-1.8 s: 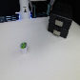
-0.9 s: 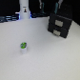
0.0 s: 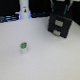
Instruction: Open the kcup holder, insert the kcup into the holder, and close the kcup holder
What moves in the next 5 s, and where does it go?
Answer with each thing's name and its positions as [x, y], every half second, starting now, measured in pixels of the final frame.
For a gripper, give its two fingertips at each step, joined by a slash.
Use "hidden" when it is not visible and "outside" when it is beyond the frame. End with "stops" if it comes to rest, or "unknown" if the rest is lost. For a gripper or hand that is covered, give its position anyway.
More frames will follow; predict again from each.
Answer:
black k-cup holder drawer with silver handle: [60, 21] [60, 21] [60, 21] [60, 21] [60, 22] [60, 22] [60, 24] [59, 26] [59, 28] [58, 30] [58, 30]
robot gripper: [53, 12]/[64, 14] [55, 15]/[66, 19] [55, 20]/[65, 23] [54, 24]/[64, 27] [55, 25]/[63, 27] [55, 25]/[62, 28] [54, 27]/[62, 30] [52, 31]/[61, 34] [51, 34]/[60, 38] [50, 38]/[60, 42] [48, 37]/[59, 44]

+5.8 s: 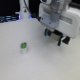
white k-cup with green lid: [24, 48] [24, 48] [24, 48] [24, 48] [24, 48] [24, 48] [24, 48] [24, 48] [25, 47] [28, 37] [34, 26]
robot gripper: [46, 36]/[58, 45] [42, 34]/[50, 47] [38, 34]/[43, 49] [34, 36]/[36, 51] [30, 38]/[30, 52] [25, 40]/[24, 55] [24, 43]/[22, 56] [24, 45]/[23, 56] [25, 45]/[24, 52] [28, 36]/[28, 43] [34, 26]/[36, 32]

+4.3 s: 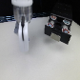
white k-cup with green lid: [26, 42] [31, 30] [40, 20] [47, 15] [51, 15] [54, 16] [57, 17] [58, 18] [58, 18] [59, 18] [60, 18]
robot gripper: [26, 41]/[26, 47] [31, 30]/[32, 36] [39, 21]/[42, 25] [46, 16]/[51, 20] [49, 16]/[55, 19] [52, 17]/[57, 20] [54, 18]/[60, 21] [55, 19]/[61, 21] [55, 20]/[61, 22] [56, 20]/[62, 22] [57, 19]/[63, 21]

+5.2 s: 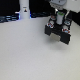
white k-cup with green lid: [60, 18] [59, 21] [59, 21] [59, 22] [59, 22] [59, 23] [58, 25] [58, 25] [58, 25] [58, 25] hidden
robot gripper: [57, 19]/[63, 22] [56, 22]/[62, 24] [56, 23]/[62, 25] [56, 23]/[62, 25] [56, 23]/[62, 25] [55, 22]/[63, 25] [55, 19]/[65, 23] [53, 19]/[66, 22] [50, 23]/[63, 27] [48, 27]/[62, 32] [49, 34]/[63, 39]

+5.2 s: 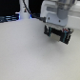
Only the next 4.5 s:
black k-cup holder drawer with silver handle: [58, 29] [58, 29] [58, 28] [59, 26] [60, 24] [60, 23] [60, 23] [60, 22] [60, 22] [60, 21]
robot gripper: [49, 36]/[64, 42] [49, 41]/[62, 41] [51, 40]/[62, 39] [56, 37]/[65, 36] [61, 32]/[65, 31] [62, 31]/[65, 30] [62, 30]/[66, 30] [62, 30]/[67, 29] [61, 30]/[69, 28] [62, 30]/[69, 27]

